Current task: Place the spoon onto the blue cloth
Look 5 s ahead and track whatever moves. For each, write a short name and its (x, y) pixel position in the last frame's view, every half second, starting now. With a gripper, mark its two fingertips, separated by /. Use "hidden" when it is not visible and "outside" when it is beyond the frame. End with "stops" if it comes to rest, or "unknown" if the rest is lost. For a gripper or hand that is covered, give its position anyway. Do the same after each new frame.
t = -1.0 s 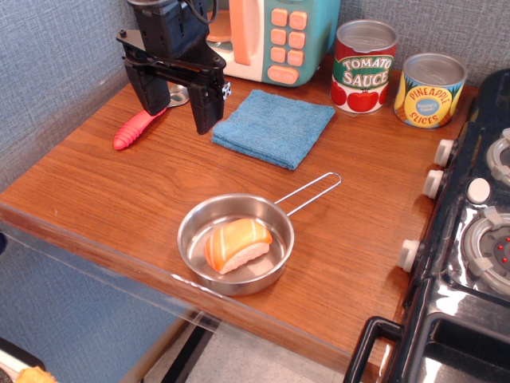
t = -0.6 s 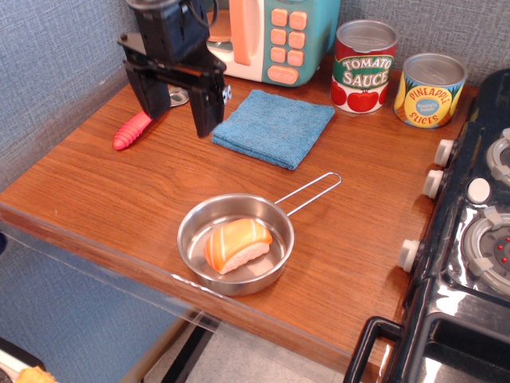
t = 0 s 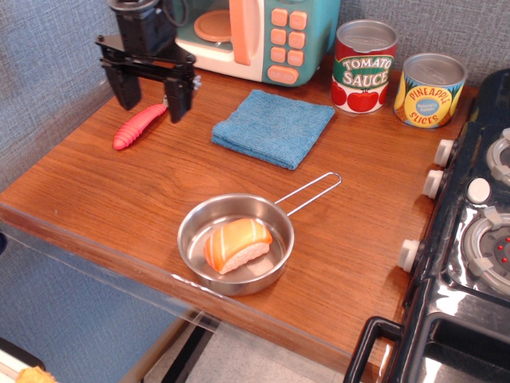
red-handled metal spoon: (152, 113) (152, 113) (152, 113) (151, 113) (151, 113) (189, 97) (254, 69) (306, 112) (274, 130) (267, 141) (266, 147)
black robot gripper: (129, 108)/(176, 121) (105, 114)/(150, 127) (88, 125)/(132, 137) (103, 129)/(138, 139) (118, 133)/(143, 140) (155, 118)/(180, 126) (218, 92)/(241, 101) (269, 133)/(295, 143) (242, 150)/(269, 158) (235, 161)/(262, 171) (226, 164)/(272, 179)

